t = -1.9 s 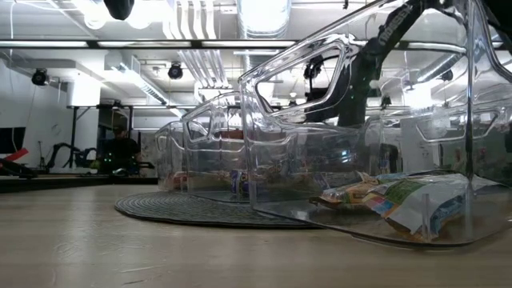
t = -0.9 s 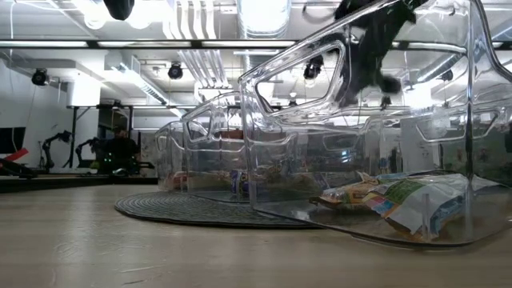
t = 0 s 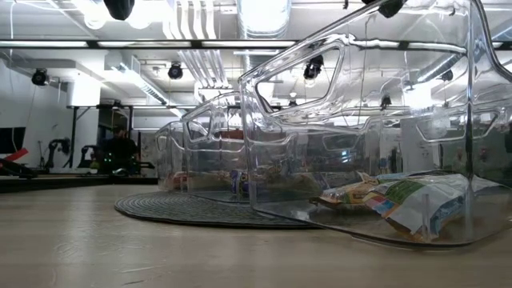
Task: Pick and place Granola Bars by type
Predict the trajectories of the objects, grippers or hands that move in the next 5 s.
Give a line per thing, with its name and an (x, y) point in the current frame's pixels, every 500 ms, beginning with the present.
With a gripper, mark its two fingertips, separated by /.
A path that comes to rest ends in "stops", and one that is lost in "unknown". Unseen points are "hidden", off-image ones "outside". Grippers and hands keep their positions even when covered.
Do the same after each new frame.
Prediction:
blue wrapped granola bar: hidden (398, 42) (397, 165) (392, 169) (389, 173) stops
robot's right gripper: outside (380, 42)/(378, 46) (393, 89)/(384, 103) (410, 5)/(395, 37) outside outside stops

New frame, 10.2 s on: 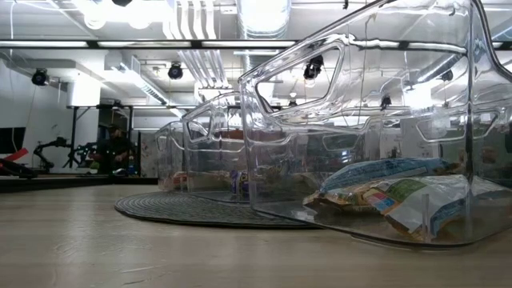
blue and white wrapped granola bar: hidden hidden hidden hidden hidden hidden hidden hidden hidden (402, 10) (436, 53)
robot's right gripper: outside outside outside outside outside outside outside outside outside (386, 6)/(385, 12) (417, 55)/(420, 58)

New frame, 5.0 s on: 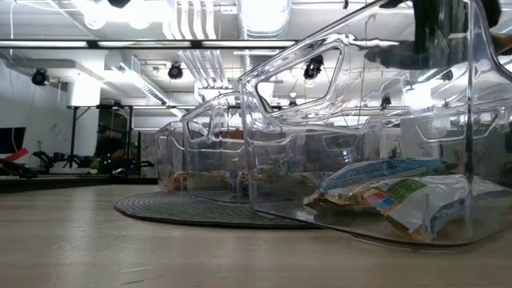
blue and white wrapped granola bar: (436, 53) (470, 146) (459, 185) stops
robot's left gripper: outside outside outside outside outside outside outside (180, 33)/(180, 33) (173, 50)/(173, 50) (154, 82)/(154, 82) (147, 69)/(147, 69)
robot's right gripper: (417, 55)/(420, 58) (415, 57)/(422, 64) outside/(355, 1) outside outside outside outside outside outside (466, 32)/(466, 32) (437, 47)/(437, 47)

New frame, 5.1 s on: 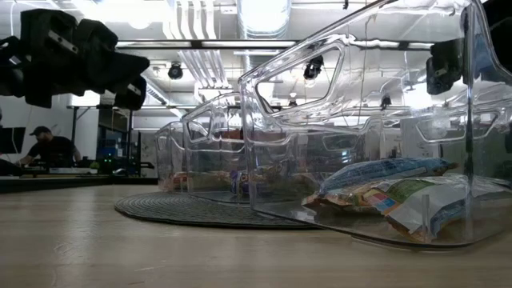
robot's left gripper: (148, 61)/(148, 61) (147, 81)/(147, 81) (140, 74)/(140, 74) (140, 85)/(140, 85) (136, 79)/(136, 79) (137, 83)/(137, 83) (136, 71)/(136, 71) (127, 81)/(127, 81) (127, 92)/(127, 92) (133, 97)/(133, 97) (133, 97)/(133, 97)
robot's right gripper: (433, 49)/(433, 49) (432, 50)/(432, 50) (422, 55)/(422, 55) (412, 61)/(412, 61) (402, 70)/(402, 70) (398, 78)/(398, 78) stops

